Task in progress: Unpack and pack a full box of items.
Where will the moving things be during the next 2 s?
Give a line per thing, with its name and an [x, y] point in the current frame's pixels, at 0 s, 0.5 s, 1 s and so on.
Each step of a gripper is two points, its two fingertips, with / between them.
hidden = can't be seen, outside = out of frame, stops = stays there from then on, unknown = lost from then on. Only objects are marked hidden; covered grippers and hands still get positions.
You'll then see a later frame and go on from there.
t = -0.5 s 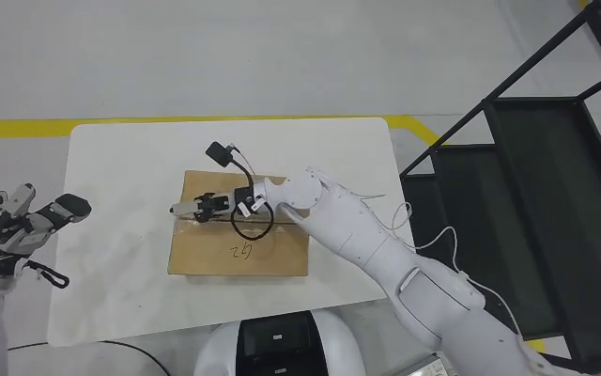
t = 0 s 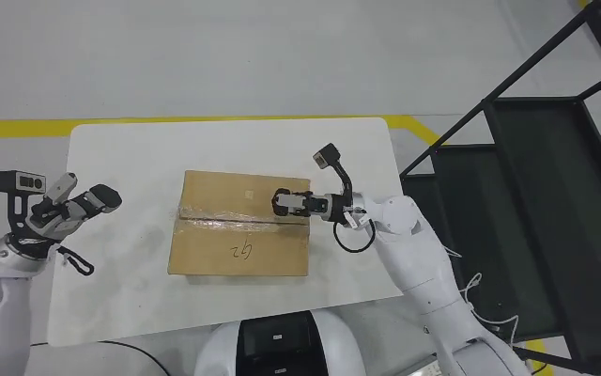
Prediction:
robot's left gripper: [118, 188]/[69, 177] [125, 188]/[78, 177] [116, 190]/[65, 180] [108, 181]/[53, 172] [119, 174]/[67, 164]
robot's right gripper: [279, 199]/[273, 201] [279, 199]/[278, 211] [253, 206]/[254, 211] [371, 176]/[343, 172] [390, 171]/[361, 168]

